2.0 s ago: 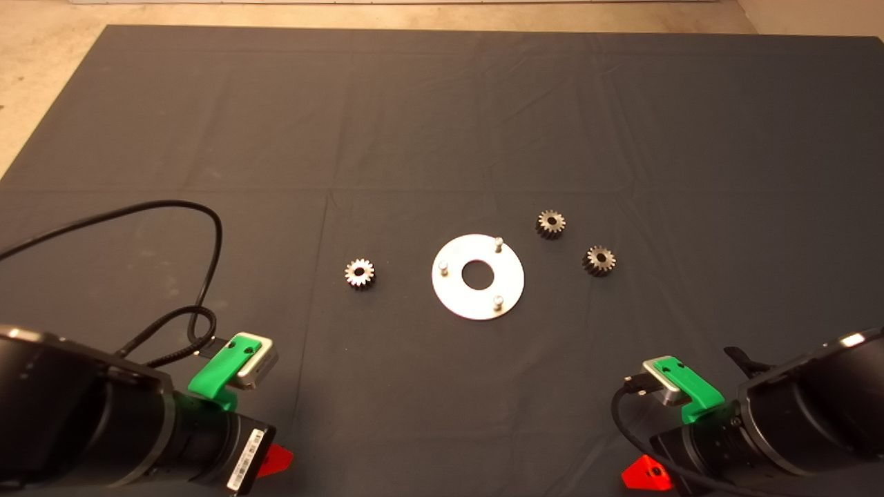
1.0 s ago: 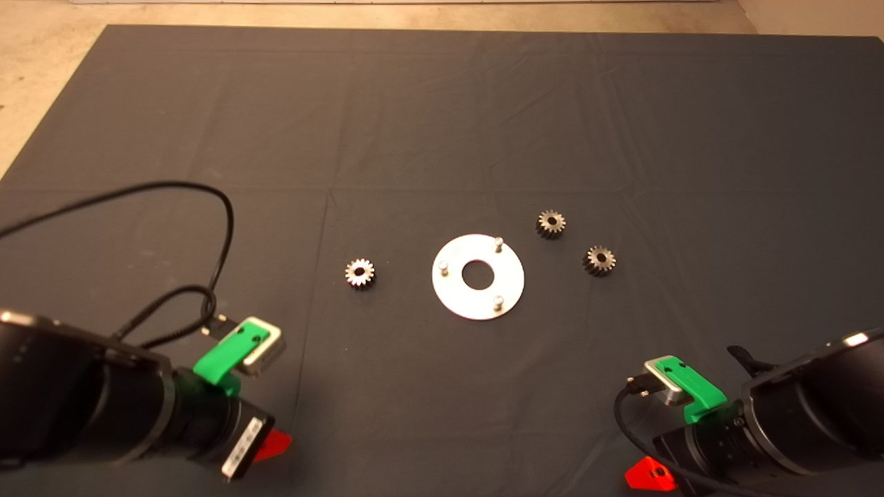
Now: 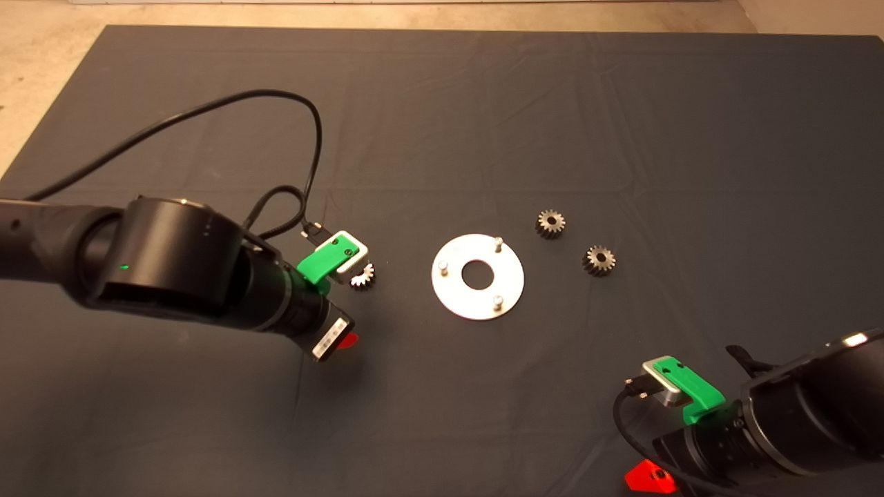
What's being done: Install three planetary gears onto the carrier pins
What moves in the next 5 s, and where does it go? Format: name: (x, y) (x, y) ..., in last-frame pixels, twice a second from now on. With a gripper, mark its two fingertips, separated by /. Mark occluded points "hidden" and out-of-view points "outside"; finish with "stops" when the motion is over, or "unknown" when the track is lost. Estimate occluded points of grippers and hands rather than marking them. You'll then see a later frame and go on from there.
robot's left gripper: (317, 311)/(349, 338) (311, 286)/(342, 311) (313, 263)/(344, 286) (328, 262)/(360, 285) (342, 261)/(373, 283) (350, 267)/(380, 288) (348, 260)/(378, 280) (346, 259)/(377, 279) (350, 268)/(379, 288) (349, 268)/(375, 285) (351, 269)/(370, 283)
robot's right gripper: (634, 483)/(690, 461) (634, 484)/(689, 460) (637, 484)/(690, 459) (641, 483)/(694, 458) (647, 482)/(701, 458) (651, 482)/(705, 457) (659, 481)/(713, 456) (665, 480)/(719, 456) stops

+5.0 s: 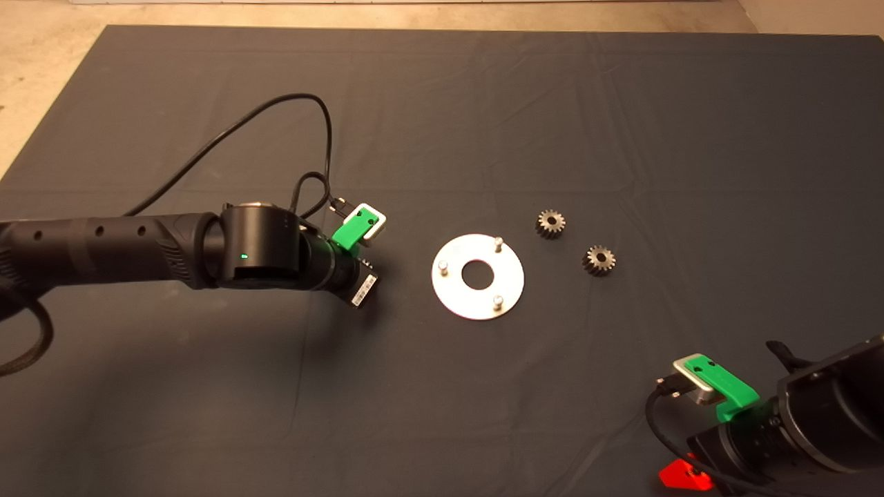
small silver gear: (359, 273) (359, 273) (357, 272) (363, 280) (384, 289) (405, 277) (425, 264) (432, 262) hidden hidden hidden
robot's left gripper: (351, 269)/(370, 283) (351, 270)/(368, 281) (349, 270)/(364, 280) (359, 280)/(372, 291) (392, 295)/(405, 307) (414, 276)/(427, 289) (410, 252)/(423, 265) (419, 257)/(432, 270) (422, 258)/(435, 270) (432, 258)/(445, 270) (435, 258)/(448, 270)
robot's right gripper: (668, 479)/(723, 456) (670, 479)/(726, 456) (671, 475)/(726, 453) (673, 474)/(729, 452) (675, 474)/(731, 452) (680, 474)/(736, 452) (687, 474)/(743, 452) (688, 474)/(744, 451) (702, 474)/(760, 453) (713, 469)/(772, 449) (715, 462)/(774, 442)

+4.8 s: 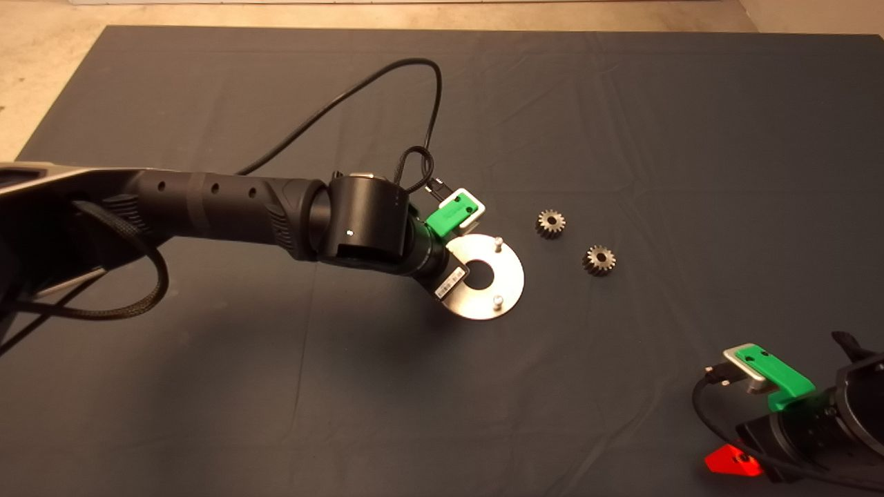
robot's right gripper: (715, 465)/(774, 445) (717, 462)/(777, 442) (719, 460)/(779, 441) (723, 459)/(784, 440) (724, 460)/(785, 440) (725, 456)/(785, 436) (728, 454)/(788, 435) stops

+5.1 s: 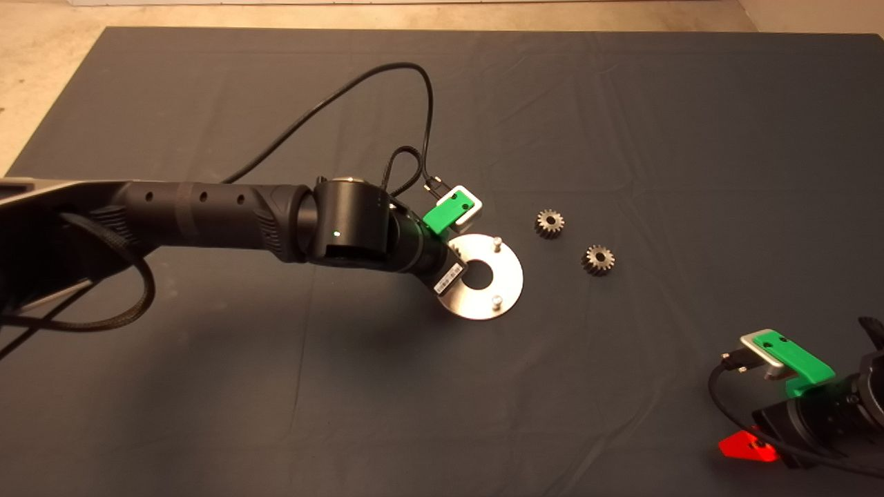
robot's left gripper: (437, 255)/(450, 267) (430, 259)/(442, 270) (432, 260)/(445, 271) (431, 261)/(444, 273) (430, 260)/(444, 274) (428, 258)/(446, 275) (417, 260)/(435, 277) (359, 295)/(380, 317) (329, 352)/(357, 374) (313, 363)/(343, 383) (308, 365)/(338, 385)
robot's right gripper: (729, 449)/(789, 429) (729, 448)/(789, 428) (728, 446)/(789, 426) (728, 446)/(789, 426) (728, 444)/(789, 424) (728, 444)/(789, 424) (728, 444)/(788, 424) (728, 444)/(789, 424) (723, 415)/(782, 394) (679, 336)/(735, 318) (635, 304)/(687, 285)

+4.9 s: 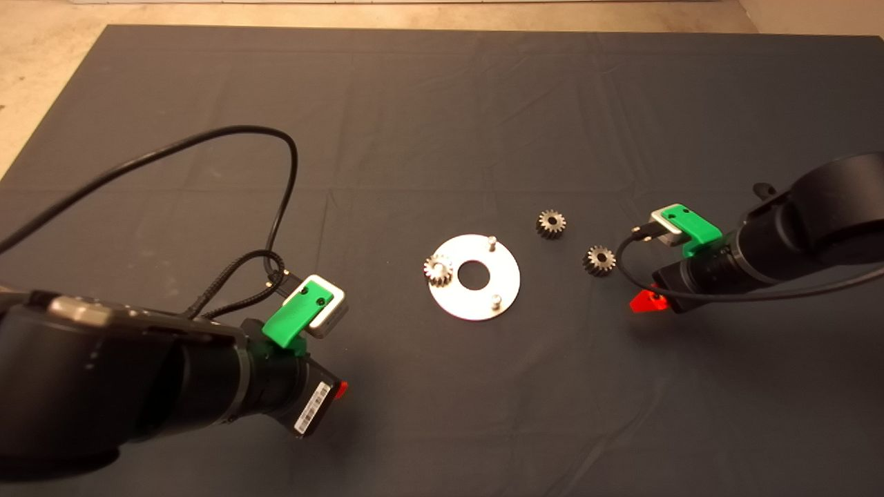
robot's left gripper: (308, 365)/(338, 385) (307, 364)/(337, 384) (308, 365)/(337, 385) (309, 365)/(339, 385) (308, 365)/(338, 385) (303, 364)/(333, 384) (300, 364)/(330, 383) (300, 364)/(330, 383) (299, 364)/(329, 383) (290, 363)/(320, 382) (281, 362)/(311, 381)
robot's right gripper: (639, 307)/(691, 288) (620, 292)/(672, 274) (615, 288)/(666, 274) (578, 278)/(626, 265) (571, 268)/(618, 257) (574, 271)/(615, 261) (578, 266)/(612, 258) (584, 260)/(609, 254) (585, 256)/(609, 250) (585, 258)/(609, 251) (593, 264)/(618, 257)

